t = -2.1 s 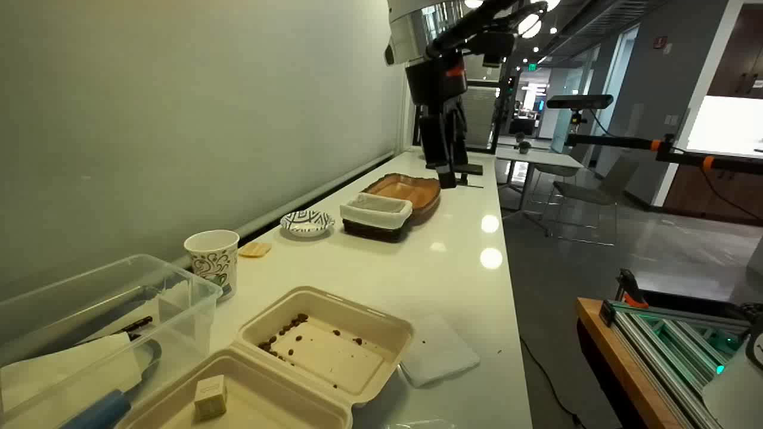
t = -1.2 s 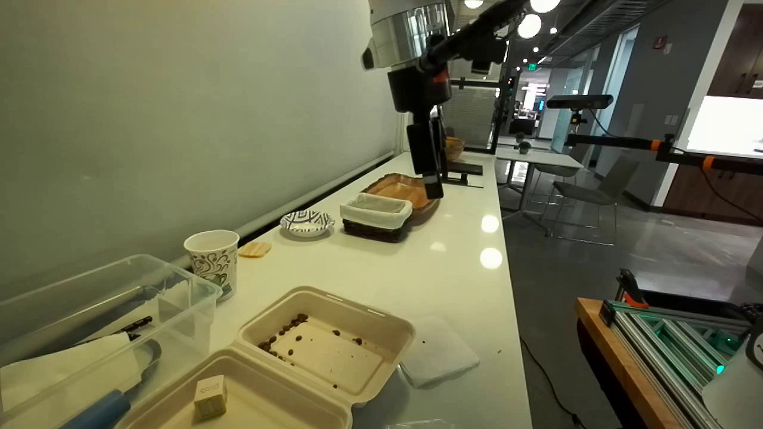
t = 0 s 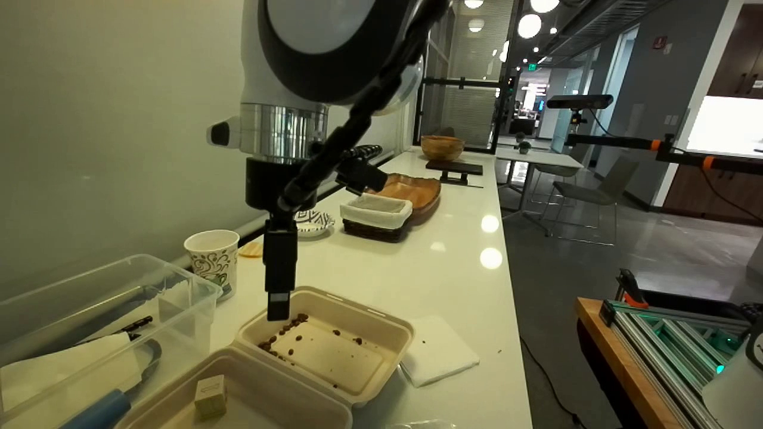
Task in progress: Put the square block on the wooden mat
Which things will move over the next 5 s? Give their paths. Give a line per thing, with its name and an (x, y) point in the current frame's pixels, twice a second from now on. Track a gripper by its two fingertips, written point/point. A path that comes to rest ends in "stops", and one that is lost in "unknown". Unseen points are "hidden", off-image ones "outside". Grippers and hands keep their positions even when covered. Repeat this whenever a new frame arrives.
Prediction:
small wooden block: (211, 397) (211, 397) (211, 397) (211, 397) (211, 397) (211, 397) (211, 397) (211, 397) (211, 397) (215, 380) (225, 329)
gripper: (279, 282)/(279, 317) (263, 277)/(260, 312) (219, 309)/(216, 355) (205, 341)/(197, 394) (194, 346)/(182, 398) (192, 360)/(174, 419) (209, 362)/(189, 422) (228, 355)/(216, 410) (222, 366)/(213, 414) (204, 392)/(199, 416) (151, 416)/outside

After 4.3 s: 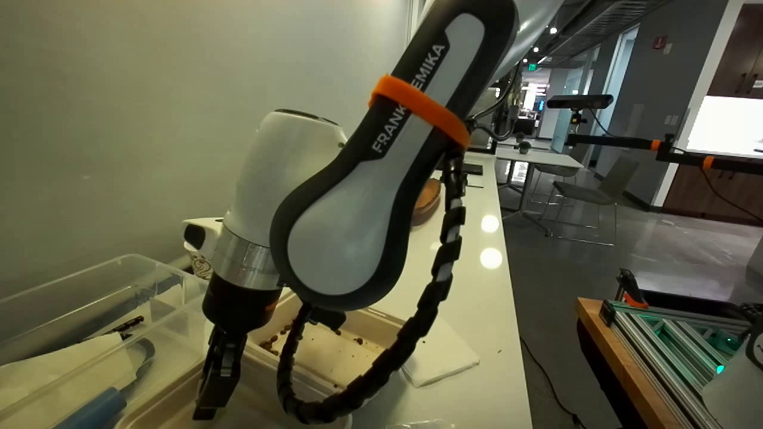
small wooden block: (211, 397) (222, 346) (233, 295) (250, 248) (279, 211) (309, 173) (309, 176) (315, 172) (297, 182) (281, 200) (274, 217)
gripper: (211, 381)/(205, 415) (166, 417)/outside (176, 341)/(162, 365) (262, 225)/(252, 237) (280, 207)/(271, 218) (311, 166)/(302, 171) (309, 175)/(298, 178) (318, 169)/(308, 172) (300, 179)/(290, 181) (284, 197)/(274, 200) (276, 214)/(267, 218)

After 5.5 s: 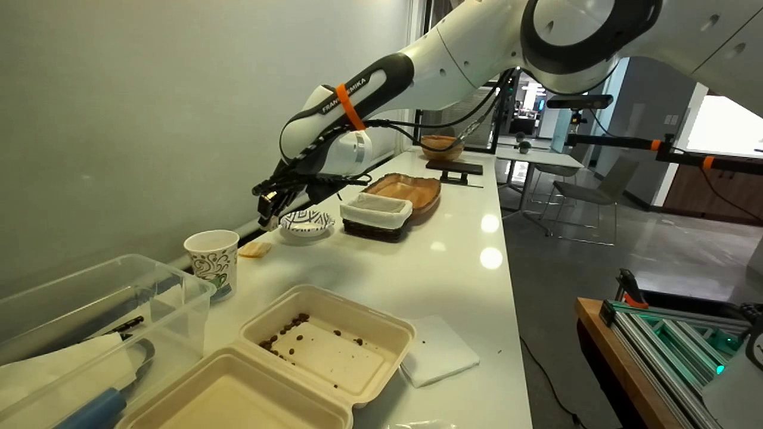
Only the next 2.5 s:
small wooden block: (269, 222) (262, 231) (259, 244) stops
gripper: (271, 220)/(263, 224) (262, 228)/(255, 233) (258, 236)/(251, 242) (262, 236)/(253, 243) (255, 213)/(235, 229) (268, 187)/(241, 201)

